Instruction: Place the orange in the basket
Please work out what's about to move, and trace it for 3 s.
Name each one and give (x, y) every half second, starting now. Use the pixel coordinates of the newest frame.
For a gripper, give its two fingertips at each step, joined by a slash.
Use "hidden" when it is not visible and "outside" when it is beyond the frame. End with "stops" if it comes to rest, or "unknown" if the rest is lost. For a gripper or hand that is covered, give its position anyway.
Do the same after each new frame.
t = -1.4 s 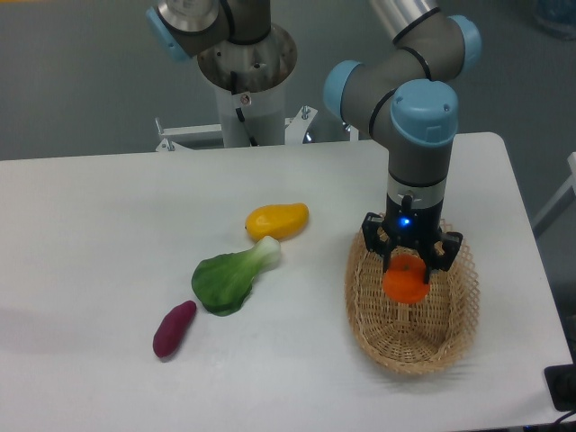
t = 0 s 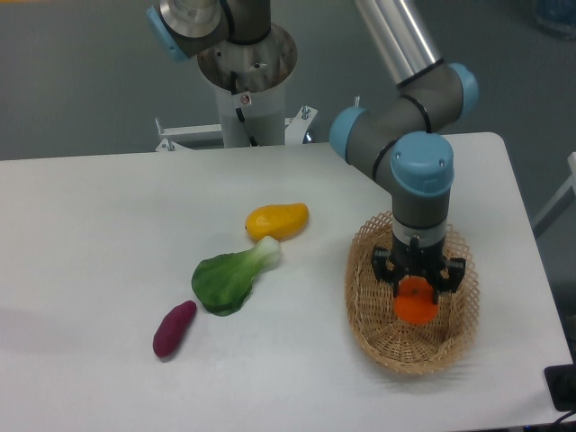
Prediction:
orange: (416, 301) (413, 309) (410, 316) stops
black robot gripper: (396, 296)/(436, 300) (392, 301)/(441, 304) (387, 306)/(445, 308) (391, 303)/(451, 305) (395, 298)/(456, 300) (395, 294)/(456, 298) (394, 290)/(456, 296)

